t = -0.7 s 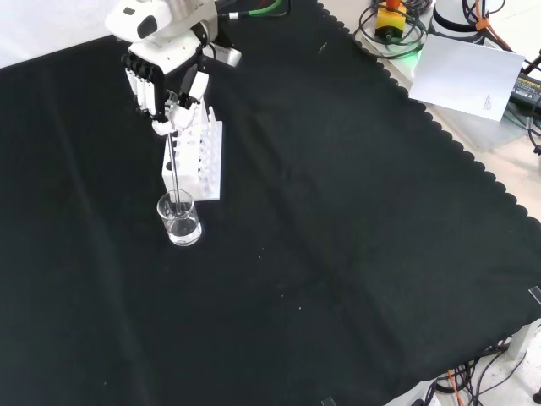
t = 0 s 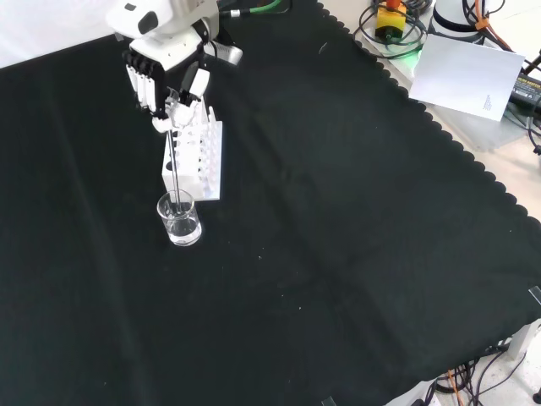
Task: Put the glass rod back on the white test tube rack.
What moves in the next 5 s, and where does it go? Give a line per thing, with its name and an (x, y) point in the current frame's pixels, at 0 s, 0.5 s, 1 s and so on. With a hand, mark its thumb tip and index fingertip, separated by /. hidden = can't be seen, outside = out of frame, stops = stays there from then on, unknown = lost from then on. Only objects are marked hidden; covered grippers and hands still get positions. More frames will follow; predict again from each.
glass rod: (173, 159) (169, 133) (164, 107) (160, 86) (164, 79) (171, 74) (184, 75) (195, 84) (201, 94) (195, 91) (193, 89)
white robot hand: (177, 122)/(164, 125) (174, 92)/(161, 93) (171, 64)/(157, 64) (167, 45)/(154, 43) (170, 38)/(156, 36) (178, 33)/(164, 31) (192, 34)/(179, 33) (204, 43)/(191, 42) (209, 53)/(196, 52) (202, 50)/(189, 49) (200, 48)/(187, 47)

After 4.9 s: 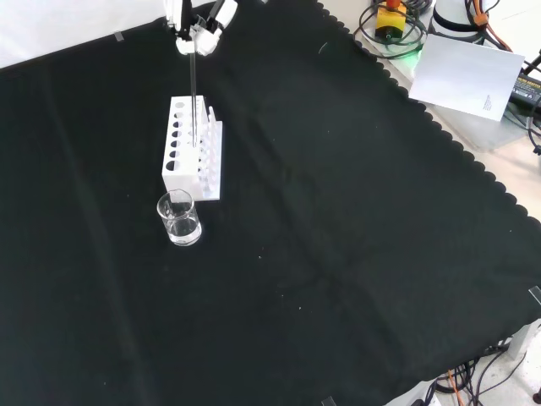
glass rod: (194, 89) (191, 91) (188, 93) (185, 96) (186, 102) (186, 110) (186, 118) (186, 126) (187, 127) (187, 129) (187, 132)
white robot hand: (200, 47)/(188, 47) (197, 50)/(184, 49) (194, 52)/(180, 52) (190, 55)/(177, 55) (191, 62)/(177, 62) (190, 70)/(177, 71) (188, 80)/(176, 82) (187, 90)/(175, 93) stops

